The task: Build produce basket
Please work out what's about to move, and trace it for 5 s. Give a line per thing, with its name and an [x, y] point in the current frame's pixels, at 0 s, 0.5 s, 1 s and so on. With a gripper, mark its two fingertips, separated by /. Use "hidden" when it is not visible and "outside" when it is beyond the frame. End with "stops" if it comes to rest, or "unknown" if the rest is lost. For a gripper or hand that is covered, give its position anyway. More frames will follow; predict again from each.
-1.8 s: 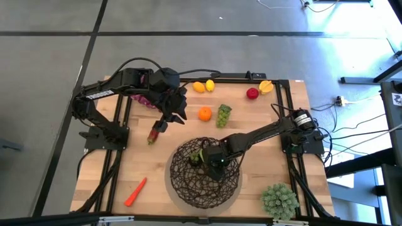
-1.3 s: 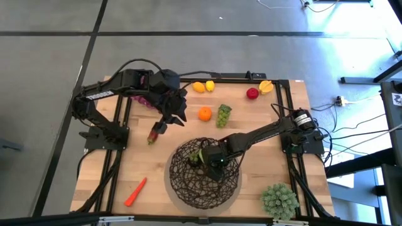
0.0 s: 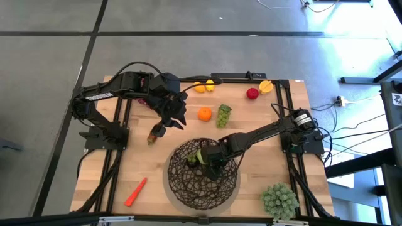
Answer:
robot's left gripper: [186, 125]/[184, 129] [186, 125]/[184, 129] [186, 125]/[184, 129] [186, 125]/[184, 128] [187, 117]/[186, 121] [180, 104]/[180, 107] [178, 94]/[178, 97] stops
robot's right gripper: [210, 174]/[216, 164] [210, 171]/[217, 161] [206, 172]/[213, 160] [210, 156]/[217, 142] [209, 137]/[213, 123] [208, 112]/[212, 100] [205, 113]/[208, 102] [205, 117]/[207, 106] [205, 119]/[207, 108] [203, 120]/[206, 109] [202, 122]/[204, 111]

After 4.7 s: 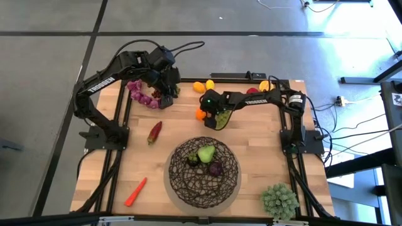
orange: [202, 114] [200, 117] [198, 115] [196, 113] [195, 128] [196, 155] hidden hidden hidden hidden hidden
robot's left gripper: [178, 94]/[178, 97] [178, 94]/[178, 97] [177, 94]/[177, 98] [167, 98]/[166, 101] [156, 105]/[155, 109] [156, 117]/[154, 120] [154, 124]/[152, 127] stops
robot's right gripper: [203, 120]/[206, 109] [201, 122]/[203, 114] [200, 120]/[202, 111] [197, 117]/[200, 108] [196, 134]/[199, 123] [201, 167]/[201, 155] [198, 176]/[199, 165] [200, 177]/[202, 167] stops

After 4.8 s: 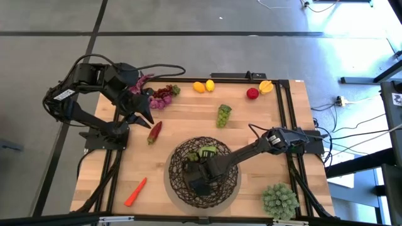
robot's right gripper: [201, 178]/[203, 166] [201, 178]/[204, 165] [201, 178]/[204, 165] [200, 179]/[204, 165] [200, 179]/[204, 166] [201, 180]/[204, 167] [198, 181]/[202, 168] [200, 179]/[203, 166] [199, 178]/[204, 165] [199, 178]/[205, 163] [200, 174]/[208, 158]

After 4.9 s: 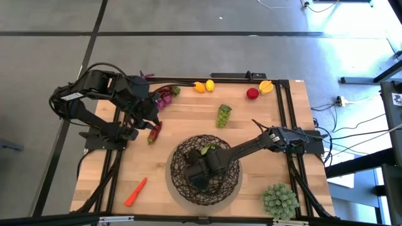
robot's left gripper: [160, 127]/[158, 130] [161, 127]/[159, 130] [161, 127]/[159, 130] [161, 127]/[159, 130] [162, 126]/[160, 130] [160, 109]/[160, 112] [158, 109]/[158, 112] [159, 109]/[159, 112] [162, 106]/[162, 109] stops
robot's right gripper: [201, 174]/[209, 159] [200, 173]/[209, 158] [206, 155]/[214, 141] [204, 131]/[214, 119] [207, 116]/[215, 104] [212, 108]/[217, 94] [223, 94]/[230, 79] [224, 97]/[234, 87] [227, 98]/[238, 90] [225, 99]/[237, 94] [225, 106]/[237, 103]

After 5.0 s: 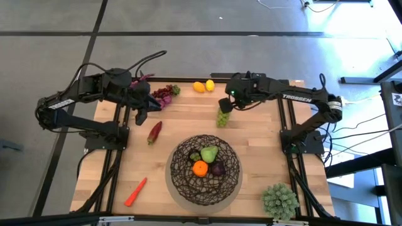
robot's right gripper: [225, 106]/[237, 103] [211, 99]/[223, 95] [235, 92]/[248, 88] [246, 90]/[259, 85] [247, 93]/[259, 89] [247, 96]/[258, 91] stops

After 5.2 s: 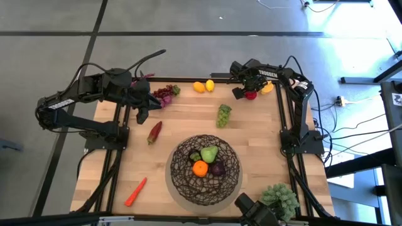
round red fruit: [251, 94] [251, 94] [251, 94] [246, 93] [231, 99] [211, 119] hidden hidden [223, 181] stops
robot's left gripper: [162, 104]/[162, 107] [162, 104]/[162, 107] [162, 104]/[162, 107] [162, 104]/[162, 107] [162, 104]/[162, 107] [162, 108]/[162, 112] [162, 110]/[162, 114] [166, 112]/[165, 115] stops
robot's right gripper: [246, 97]/[257, 92] [245, 98]/[256, 93] [247, 97]/[256, 93] [243, 96]/[251, 90] [225, 102]/[232, 94] [211, 140]/[219, 131] [214, 170]/[222, 161] [210, 182]/[217, 173] [216, 185]/[223, 176] stops

